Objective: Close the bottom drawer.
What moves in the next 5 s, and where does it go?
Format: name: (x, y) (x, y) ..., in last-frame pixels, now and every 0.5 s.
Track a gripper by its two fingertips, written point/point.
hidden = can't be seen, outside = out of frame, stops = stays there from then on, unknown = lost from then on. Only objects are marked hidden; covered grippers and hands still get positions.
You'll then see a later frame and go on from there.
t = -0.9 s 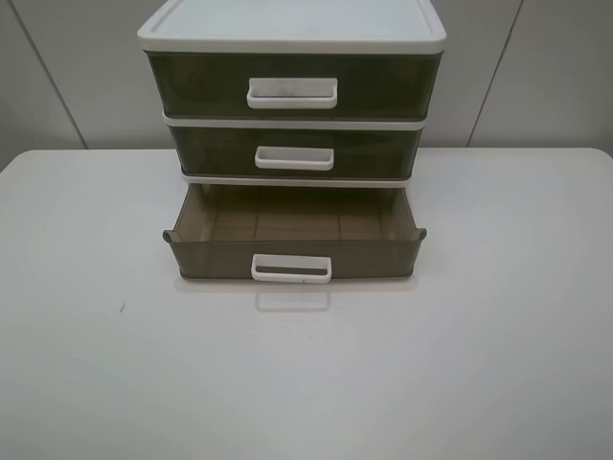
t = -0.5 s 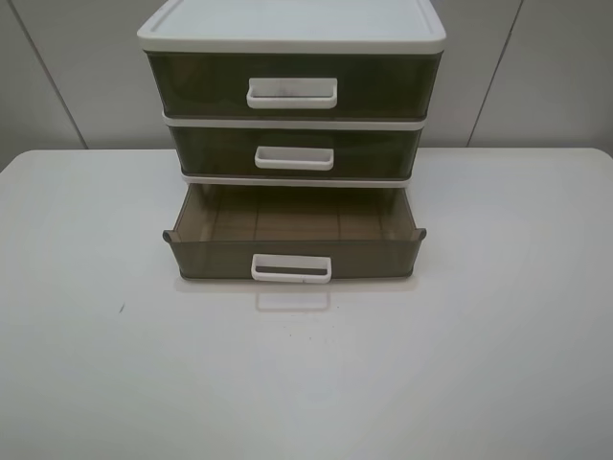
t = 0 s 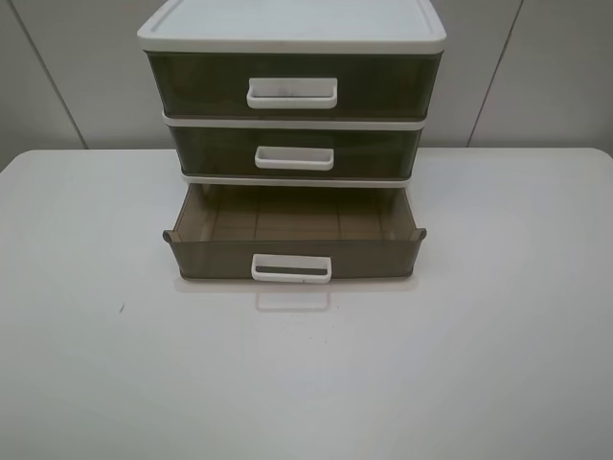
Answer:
translucent olive drawer with white handle: (294, 228) (294, 228) (294, 228) (294, 228) (294, 228) (294, 228) (294, 228) (296, 224) (296, 207) (296, 190) (296, 186)
black robot gripper: outside outside (502, 173)/(507, 153) (332, 229)/(333, 215) (306, 269)/(308, 256) (302, 271)/(305, 258) (298, 272)/(301, 260) (299, 266)/(303, 255) (299, 244)/(303, 234) (298, 223)/(303, 215) (300, 217)/(304, 210)

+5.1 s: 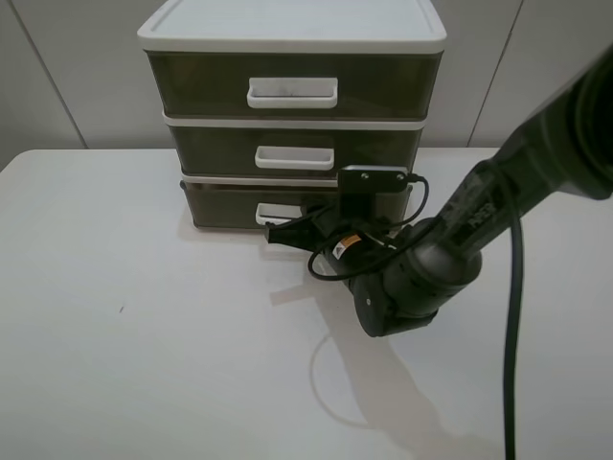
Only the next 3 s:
black robot gripper: (300, 217)/(305, 209) (307, 222)/(311, 213) (336, 240)/(339, 228) (517, 215)/(522, 196) outside outside outside

